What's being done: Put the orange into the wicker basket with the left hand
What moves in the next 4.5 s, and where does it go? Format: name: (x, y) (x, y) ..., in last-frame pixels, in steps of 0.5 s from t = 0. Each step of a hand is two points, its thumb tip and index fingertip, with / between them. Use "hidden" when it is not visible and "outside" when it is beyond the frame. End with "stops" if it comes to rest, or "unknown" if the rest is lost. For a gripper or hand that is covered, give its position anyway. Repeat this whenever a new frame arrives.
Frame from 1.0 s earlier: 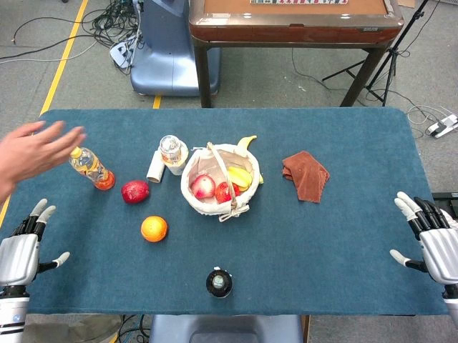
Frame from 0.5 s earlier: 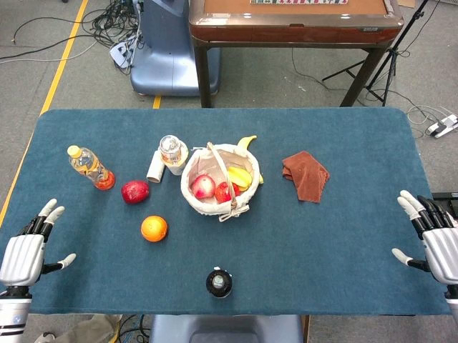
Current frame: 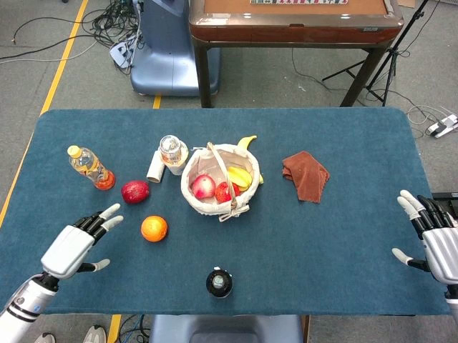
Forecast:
orange: (154, 229) (154, 229) (154, 229) (154, 228) (155, 224) (168, 216) (188, 206) (202, 197) (210, 188) (208, 194)
left robot hand: (109, 261)/(122, 218) (135, 252)/(160, 219) (147, 243)/(176, 216) (149, 241)/(174, 215) (151, 238)/(171, 213) (166, 231)/(181, 204) (187, 221)/(200, 193) (196, 211)/(212, 180) (177, 206)/(189, 167) (130, 217)/(134, 172)
right robot hand: (393, 250)/(399, 199) (394, 251)/(399, 199) (394, 251)/(399, 199) (397, 252)/(404, 199) (399, 252)/(406, 200) (399, 252)/(406, 200) (400, 253)/(408, 201) (404, 254)/(412, 203) (403, 253)/(412, 202) (403, 252)/(410, 199)

